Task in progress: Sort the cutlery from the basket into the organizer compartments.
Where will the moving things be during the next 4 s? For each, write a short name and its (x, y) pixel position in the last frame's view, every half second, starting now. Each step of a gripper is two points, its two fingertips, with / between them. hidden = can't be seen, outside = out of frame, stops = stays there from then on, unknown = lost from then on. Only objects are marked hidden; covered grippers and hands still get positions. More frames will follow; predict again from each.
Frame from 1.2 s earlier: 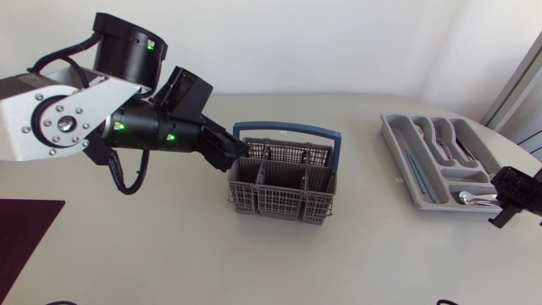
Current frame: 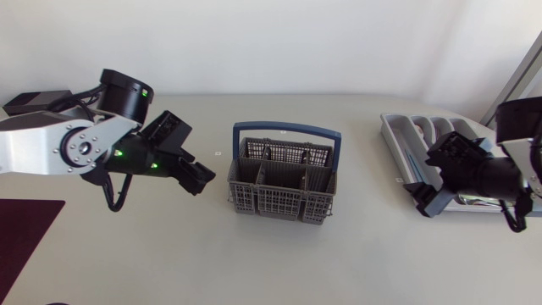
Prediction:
gray cutlery basket with blue handle: (283, 175) (280, 173) (276, 169) stops
robot's left gripper: (194, 165)/(215, 183) (208, 181)/(226, 200) (207, 178)/(225, 197) (193, 173)/(214, 193) (151, 147)/(182, 165) (114, 137)/(152, 153) (95, 143)/(138, 162) (69, 163)/(118, 175) (69, 183)/(117, 188)
robot's right gripper: (400, 190)/(423, 165) (338, 184)/(359, 165) (326, 172)/(348, 154) (335, 180)/(357, 162) (379, 169)/(414, 149) (419, 162)/(465, 144) (453, 167)/(512, 155) (444, 178)/(501, 174) (428, 187)/(478, 186)

